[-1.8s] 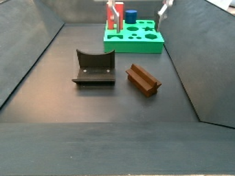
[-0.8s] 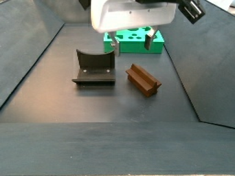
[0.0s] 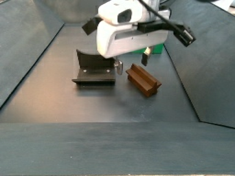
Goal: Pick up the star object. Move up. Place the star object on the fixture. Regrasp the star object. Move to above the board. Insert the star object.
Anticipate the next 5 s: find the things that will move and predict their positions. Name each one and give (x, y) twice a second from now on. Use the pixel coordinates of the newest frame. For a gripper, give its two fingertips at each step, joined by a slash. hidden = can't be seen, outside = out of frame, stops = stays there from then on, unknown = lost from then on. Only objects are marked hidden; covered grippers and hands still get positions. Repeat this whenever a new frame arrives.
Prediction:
brown star prism: (143, 80) (143, 80) (142, 81) (144, 82) (145, 76) (147, 62) (150, 45) (141, 32) (125, 24) (111, 23) (99, 25)
gripper: (121, 73)/(142, 65) (122, 80)/(143, 72) (128, 77)/(137, 74) (131, 79)/(140, 75) (129, 73)/(139, 69) (131, 59)/(141, 56) (132, 42)/(143, 39) (128, 23)/(140, 22) (112, 19)/(125, 19) (101, 18)/(114, 19) (91, 18)/(105, 19)

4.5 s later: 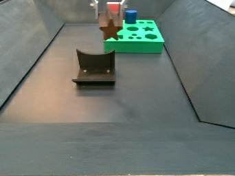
brown star prism: (111, 23) (99, 25) (95, 26) (95, 26) (96, 33) (96, 55) (95, 61) stops
gripper: (101, 18)/(114, 19) (91, 18)/(105, 19) (87, 18)/(101, 18) (87, 16)/(101, 16) (88, 22)/(102, 23) (89, 46)/(101, 46) (88, 53)/(100, 53) (80, 52)/(107, 52) (76, 35)/(105, 35) (73, 15)/(105, 15) (77, 4)/(107, 3)

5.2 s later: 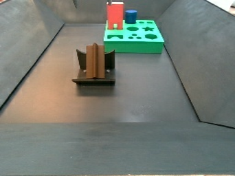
brown star prism: (95, 61) (95, 61) (95, 61) (95, 61) (95, 61) (95, 61) (95, 61) (95, 61) (95, 61) (94, 59) (86, 48)
gripper: (77, 5)/(107, 3) (77, 8)/(107, 4) (77, 8)/(108, 5) (77, 7)/(109, 5) (76, 5)/(109, 3) (77, 9)/(110, 7) (82, 35)/(112, 32) (84, 53)/(111, 50) (83, 60)/(110, 58) (91, 59)/(102, 58) (80, 47)/(94, 47)

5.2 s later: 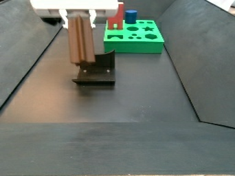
brown star prism: (82, 41) (64, 15) (50, 2) hidden hidden hidden hidden hidden hidden hidden hidden
gripper: (75, 40)/(90, 40) (57, 11)/(76, 12) outside outside outside outside outside outside outside outside outside

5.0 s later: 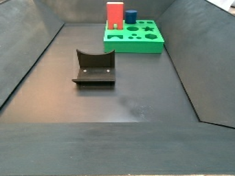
brown star prism: hidden hidden (146, 0) (149, 0) (149, 1) (149, 5) (150, 8) (150, 12) (151, 15) stops
gripper: outside outside outside outside outside outside (148, 1)/(156, 4) (148, 6)/(156, 9) (149, 10)/(156, 12) stops

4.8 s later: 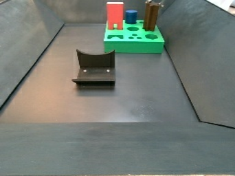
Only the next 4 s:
brown star prism: (151, 16) (151, 16) (150, 16) (150, 16) (151, 17) (151, 17) (152, 19) (152, 21) (152, 23)
gripper: (148, 11)/(156, 13) (148, 11)/(156, 13) (147, 12)/(155, 13) (147, 12)/(156, 14) (148, 12)/(156, 14) (148, 11)/(156, 14) (149, 15)/(157, 17) (149, 17)/(157, 19) (149, 20)/(157, 21)

